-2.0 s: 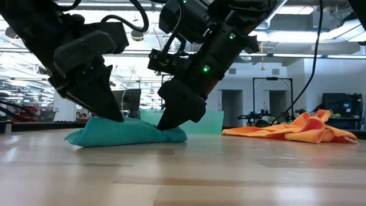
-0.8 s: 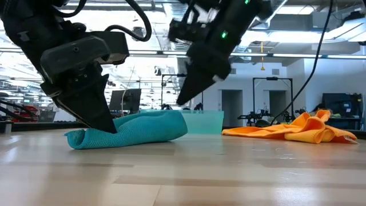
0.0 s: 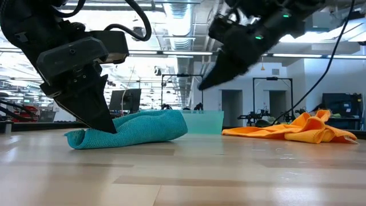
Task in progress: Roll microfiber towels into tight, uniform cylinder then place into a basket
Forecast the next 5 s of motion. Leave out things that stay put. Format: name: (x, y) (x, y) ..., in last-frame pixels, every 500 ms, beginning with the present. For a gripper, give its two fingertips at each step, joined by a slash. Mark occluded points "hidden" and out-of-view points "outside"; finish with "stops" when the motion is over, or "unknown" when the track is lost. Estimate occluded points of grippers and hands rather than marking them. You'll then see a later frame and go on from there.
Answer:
teal microfiber towel: (129, 130) (129, 130) (129, 132) (130, 132) (142, 122) (163, 80) (181, 89) (184, 115) (190, 121) stops
robot's left gripper: (104, 141)/(105, 142) (104, 141)/(105, 142) (105, 140)/(106, 141) (108, 136)/(108, 138) (85, 93)/(85, 93) (70, 87)/(70, 87) (75, 85)/(74, 85) (80, 86)/(80, 86) (77, 89)/(77, 89) stops
robot's right gripper: (197, 88)/(198, 89) (167, 83)/(164, 87) (155, 130)/(151, 131) (161, 146)/(160, 146) (173, 135)/(172, 135) (177, 78)/(177, 78) (193, 89)/(194, 89) (193, 118)/(193, 118) (198, 119)/(198, 120) (198, 119)/(199, 121) (203, 118)/(205, 123)

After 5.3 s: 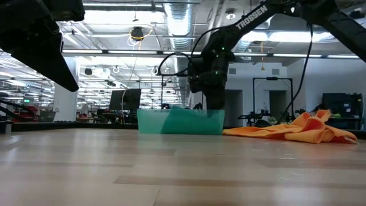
orange microfiber towel: (297, 130) (297, 130) (297, 130) (297, 130) (297, 130) (297, 130) (299, 130) (303, 130) (306, 130) (311, 125) (314, 121)
robot's left gripper: (77, 89)/(77, 89) (78, 88)/(78, 88) (96, 74)/(97, 74) (128, 70)/(130, 71) (165, 51)/(171, 53) (168, 48)/(174, 49) (164, 53)/(170, 54) (165, 52)/(170, 55) (174, 60)/(175, 60) (187, 70)/(189, 71) (239, 74)/(244, 75)
robot's right gripper: (208, 115)/(210, 119) (216, 73)/(217, 80) (250, 88)/(251, 92) (268, 100)/(270, 101) (258, 89)/(261, 87) (236, 126)/(240, 122) (237, 141)/(241, 138) (269, 139)/(269, 139) (356, 125)/(354, 125) (320, 116)/(316, 116) (320, 83)/(315, 84)

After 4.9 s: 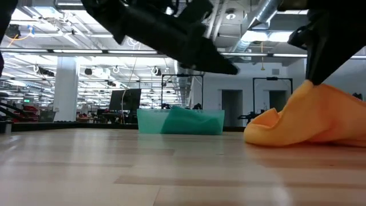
orange microfiber towel: (315, 120) (312, 125) (310, 131) (290, 134) (242, 132) (237, 132) stops
robot's left gripper: (232, 70)/(236, 71) (263, 84)/(265, 81) (289, 130)/(294, 131) (209, 160)/(205, 163) (126, 111)/(120, 121) (160, 101)/(157, 112) (155, 116)/(148, 123) (171, 81)/(169, 80) (135, 117)/(133, 118) (121, 116)/(127, 116) (111, 132)/(120, 131)
robot's right gripper: (314, 85)/(310, 86) (298, 73)/(293, 75) (281, 78)/(278, 80) (287, 79)/(283, 81) (288, 86)/(285, 87) (285, 86)/(282, 87) (294, 86)/(290, 86) (248, 77)/(247, 77) (235, 73)/(234, 74) (240, 85)/(239, 85) (241, 86)/(240, 86)

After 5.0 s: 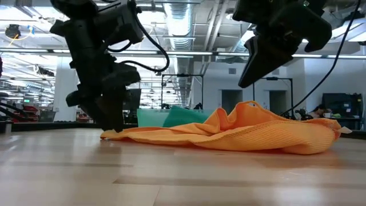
orange microfiber towel: (237, 132) (237, 132) (237, 132) (232, 129) (232, 122) (232, 122) (239, 122) (257, 120) (258, 115) (248, 107) (240, 103)
robot's left gripper: (111, 132)/(120, 131) (112, 135)/(118, 134) (121, 130)/(121, 129) (119, 108)/(119, 108) (138, 65)/(138, 65) (140, 63)/(140, 63) (137, 65)/(137, 65) (132, 64)/(132, 64) (132, 64)/(132, 64) (138, 59)/(138, 59) (145, 41)/(145, 41)
robot's right gripper: (241, 86)/(240, 86) (239, 85)/(238, 85) (236, 86)/(235, 86) (229, 81)/(229, 81) (206, 61)/(206, 63) (178, 102)/(179, 96) (189, 123)/(191, 116) (221, 124)/(223, 116) (233, 89)/(234, 86) (258, 48)/(258, 48) (313, 92)/(311, 93)

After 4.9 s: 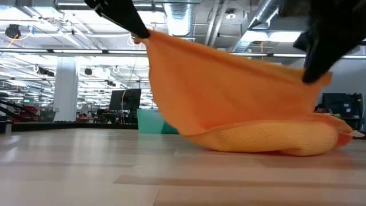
orange microfiber towel: (240, 101) (238, 110) (236, 118) (234, 125) (232, 128) stops
robot's left gripper: (147, 37)/(147, 37) (146, 83)/(146, 83) (147, 85)/(147, 85) (147, 85)/(147, 85) (151, 85)/(151, 85) (149, 87)/(149, 87) stops
robot's right gripper: (310, 82)/(309, 82) (295, 117)/(294, 117) (282, 113)/(279, 112) (269, 80)/(266, 78) (277, 71)/(274, 69) (289, 116)/(283, 109) (295, 111)/(284, 101) (274, 107)/(269, 98) (276, 120)/(270, 111) (266, 117)/(262, 111) (269, 118)/(269, 117)

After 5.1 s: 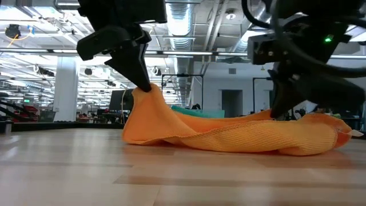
orange microfiber towel: (232, 129) (223, 95) (206, 67) (203, 55) (193, 39) (204, 43) (239, 62) (260, 68) (206, 87) (200, 106) (210, 123)
robot's left gripper: (149, 89)/(148, 89) (141, 53)/(141, 53) outside outside outside outside outside outside outside (134, 17)/(134, 17) (131, 68)/(131, 68)
robot's right gripper: (272, 117)/(272, 116) (271, 56)/(271, 56) outside outside outside outside outside outside outside (304, 10)/(304, 10) (291, 62)/(291, 62)

